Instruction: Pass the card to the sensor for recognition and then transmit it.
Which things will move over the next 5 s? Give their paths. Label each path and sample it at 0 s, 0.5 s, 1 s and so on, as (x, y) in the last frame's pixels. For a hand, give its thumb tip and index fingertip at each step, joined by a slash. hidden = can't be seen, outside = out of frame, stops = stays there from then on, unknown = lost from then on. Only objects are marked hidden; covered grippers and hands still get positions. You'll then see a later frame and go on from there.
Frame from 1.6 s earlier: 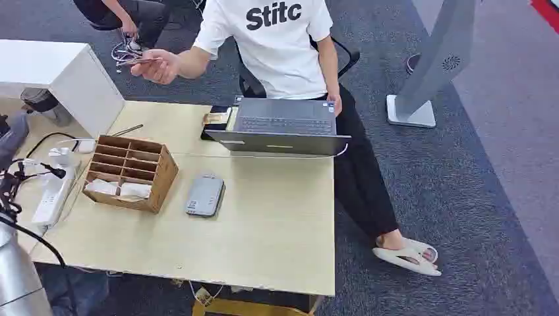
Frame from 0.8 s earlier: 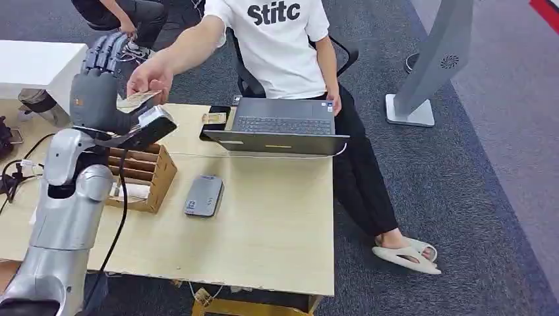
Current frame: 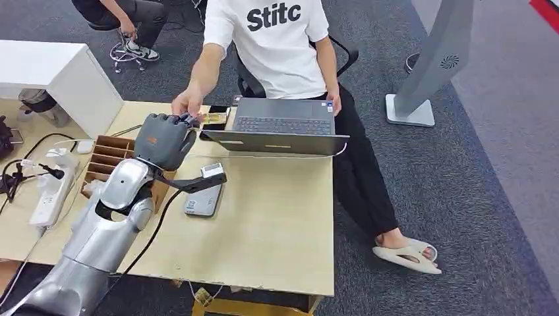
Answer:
beige patterned card: (191, 120) hidden hidden hidden hidden hidden (203, 194) (186, 174) (154, 133) (148, 116) (140, 112)
grey robot hand: (193, 129)/(191, 119) (191, 159)/(190, 150) (188, 190)/(190, 181) (185, 187)/(186, 179) (191, 185)/(192, 177) (200, 189)/(202, 181) (205, 196)/(205, 187) (188, 176)/(187, 169) (156, 136)/(154, 128) (151, 120)/(148, 111) (164, 123)/(140, 92)
human hand on the left: (193, 115)/(178, 117) (186, 119)/(175, 123) (178, 123)/(172, 129) (204, 115)/(193, 128) (207, 117)/(197, 127) (207, 117)/(196, 127) (206, 117)/(195, 126) (200, 118)/(193, 125) (189, 112)/(183, 120) (164, 109)/(163, 122) (137, 107)/(136, 118)
human hand on the right: (328, 102)/(335, 115) (328, 102)/(335, 115) (328, 102)/(335, 115) (328, 102)/(335, 115) (328, 102)/(335, 115) (328, 102)/(335, 115) (328, 103)/(335, 116) (330, 111)/(336, 125) (330, 115)/(336, 129) (320, 107)/(328, 117) (315, 102)/(324, 111)

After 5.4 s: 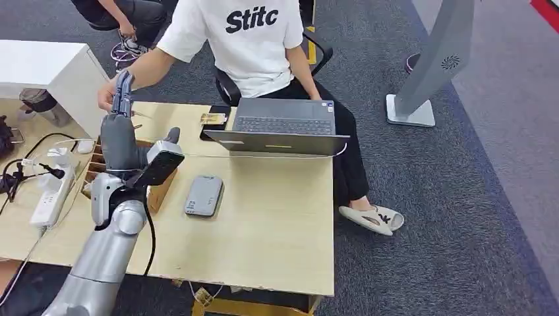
beige patterned card: (129, 110) (172, 129) (182, 132) stops
thin pale card: hidden hidden hidden hidden hidden hidden hidden hidden hidden (126, 177) (98, 135)
grey robot hand: (176, 130)/(129, 74) (179, 188)/(155, 130) (157, 201)/(148, 153) (146, 214)/(140, 158) (134, 220)/(133, 168) (130, 219)/(131, 169) (131, 213)/(132, 165) (133, 196)/(132, 186) (133, 194)/(130, 184) (127, 180)/(123, 170) (99, 139)/(95, 130)
human hand on the left: (119, 105)/(114, 112) (172, 126)/(168, 136) (245, 104)/(241, 109) (281, 91)/(281, 99) (281, 93)/(282, 102) (281, 94)/(282, 103) (281, 94)/(281, 103) (173, 108)/(161, 115) (142, 144)/(125, 148) (138, 134)/(126, 139) (107, 120)/(105, 133)
human hand on the right: (314, 102)/(323, 111) (317, 104)/(325, 112) (329, 112)/(339, 125) (326, 110)/(335, 122) (313, 104)/(322, 113) (311, 103)/(320, 112) stops

